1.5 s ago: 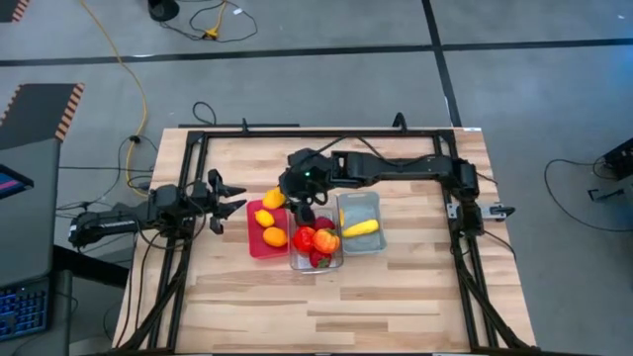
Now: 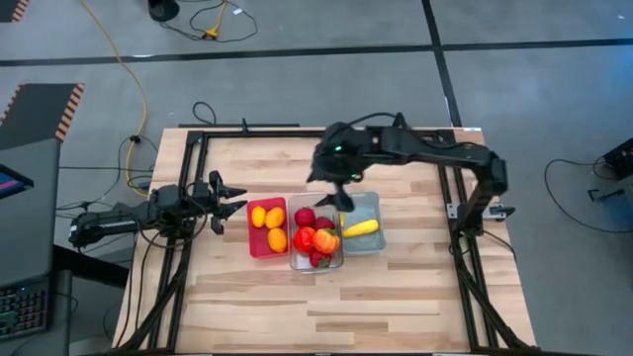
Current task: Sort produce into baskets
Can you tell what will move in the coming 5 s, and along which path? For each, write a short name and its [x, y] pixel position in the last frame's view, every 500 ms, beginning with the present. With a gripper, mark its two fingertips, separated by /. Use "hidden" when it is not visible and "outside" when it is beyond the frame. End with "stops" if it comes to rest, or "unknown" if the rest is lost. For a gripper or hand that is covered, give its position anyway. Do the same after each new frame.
robot's right gripper: [313, 205]/[307, 182] [349, 189]/[350, 167] [383, 193]/[385, 173] [388, 213]/[387, 195] [392, 202]/[392, 199] [397, 201]/[397, 200] [395, 194]/[396, 193] stops

